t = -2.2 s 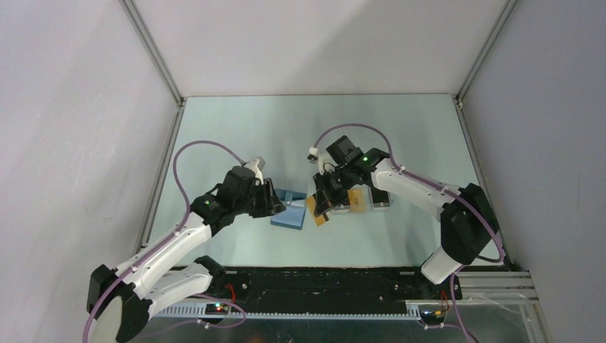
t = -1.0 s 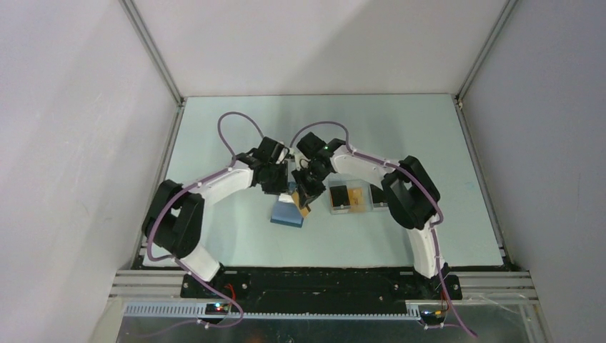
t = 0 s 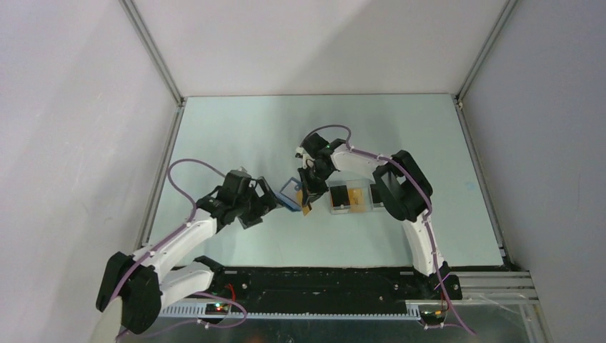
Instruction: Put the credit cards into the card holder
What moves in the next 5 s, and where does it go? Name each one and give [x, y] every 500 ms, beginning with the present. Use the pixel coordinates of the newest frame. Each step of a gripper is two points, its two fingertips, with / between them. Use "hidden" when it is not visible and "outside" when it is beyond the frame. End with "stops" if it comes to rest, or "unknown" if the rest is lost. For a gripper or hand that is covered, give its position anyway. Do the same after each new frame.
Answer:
blue card holder: [292, 194] [290, 197] [287, 199] [291, 207] stops
robot's left gripper: [262, 218]/[282, 205] [275, 210]/[281, 204] [278, 202]/[278, 202] [267, 215]/[278, 211] [267, 197]/[274, 194] [275, 209]/[277, 208] stops

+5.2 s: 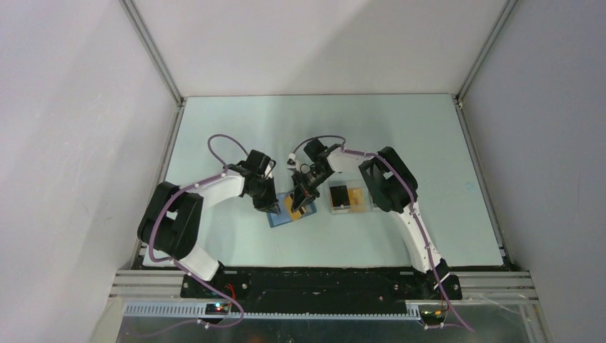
robot's left gripper: [278, 212]/[279, 211] [264, 208]/[270, 205] [263, 213]/[266, 212] stops
robot's right gripper: [293, 212]/[293, 212] [292, 211]/[292, 211] [291, 209]/[291, 209] [289, 208]/[289, 208] [286, 209]/[286, 209] [281, 207]/[289, 207] [281, 207]/[295, 204] [277, 209]/[290, 206] [279, 211]/[295, 207] [278, 214]/[295, 209] [277, 216]/[294, 214]

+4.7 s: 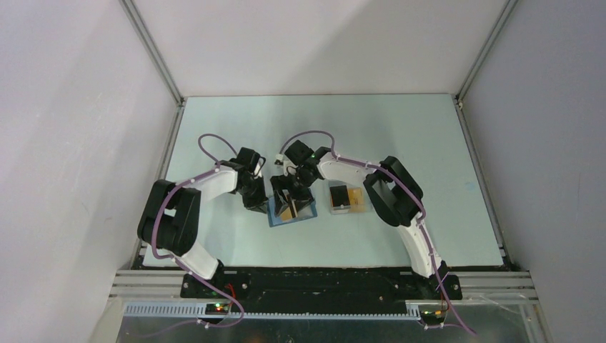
robot's left gripper: [267, 211]/[267, 211] [267, 211]/[267, 211] [267, 211]/[267, 211] [267, 211]/[267, 211] [267, 211]/[267, 211] [267, 211]/[267, 211] [268, 205]/[270, 204] [275, 202]/[279, 200] [273, 206]/[279, 204] [278, 207]/[281, 206] [279, 205]/[283, 204]
robot's right gripper: [276, 216]/[293, 213] [280, 218]/[297, 213] [285, 217]/[301, 212] [281, 214]/[292, 211] [286, 215]/[286, 214] [281, 208]/[288, 207] [300, 213]/[301, 213] [301, 217]/[301, 217] stops

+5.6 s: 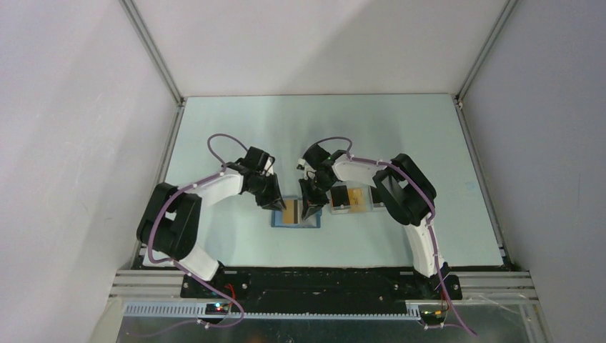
blue card holder: [296, 212] [296, 212] [296, 212] [296, 212] [298, 213] [300, 214] [300, 215] [299, 212] [290, 206] stops
robot's left gripper: [282, 209]/[285, 208] [291, 204]/[293, 203] [286, 200]/[290, 198] [278, 208]/[284, 206] [283, 209]/[288, 208] [291, 205]/[294, 204] [294, 206]/[299, 204] [290, 203]/[290, 203] [279, 199]/[279, 199] [286, 194]/[286, 194] [295, 194]/[296, 194]
robot's right gripper: [304, 218]/[304, 218] [304, 218]/[304, 218] [304, 218]/[304, 218] [304, 218]/[304, 218] [304, 219]/[304, 219] [304, 219]/[304, 219] [304, 219]/[304, 219] [304, 219]/[304, 219] [312, 212]/[312, 212] stops

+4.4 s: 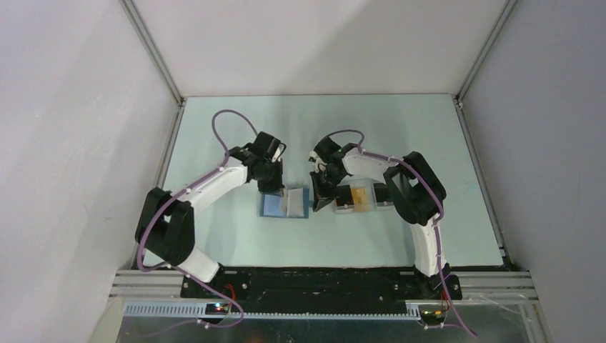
orange credit card: [360, 198] [360, 198] [362, 198] [362, 198] [362, 198] [362, 198] [362, 198] [362, 198] [362, 198] [349, 197] [347, 197]
robot's left gripper: [282, 194]/[282, 194] [292, 194]/[292, 194] [298, 197]/[314, 195] [303, 199]/[316, 194] [310, 182]/[321, 177] [324, 192]/[333, 189] [331, 191]/[338, 189] [328, 192]/[334, 191] stops
robot's right gripper: [315, 210]/[315, 210] [312, 209]/[312, 209] [314, 207]/[314, 207] [315, 202]/[315, 202] [344, 176]/[355, 179] [353, 192]/[363, 196] [351, 200]/[358, 202] [353, 202]/[357, 203] [354, 202]/[356, 203] [362, 201]/[362, 201] [360, 197]/[365, 198]

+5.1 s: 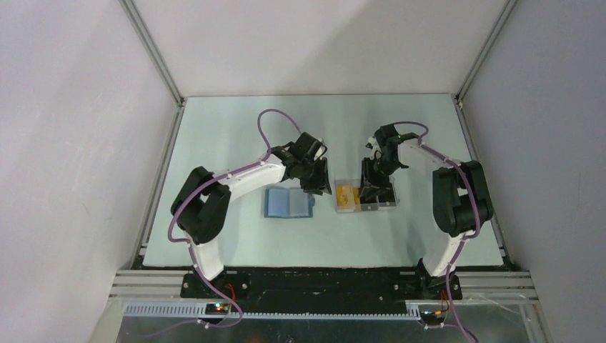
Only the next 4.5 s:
robot's right gripper: [359, 196]/[365, 198] [340, 192]/[354, 192] [337, 191]/[354, 190] [343, 185]/[359, 185] [339, 196]/[357, 195] stops

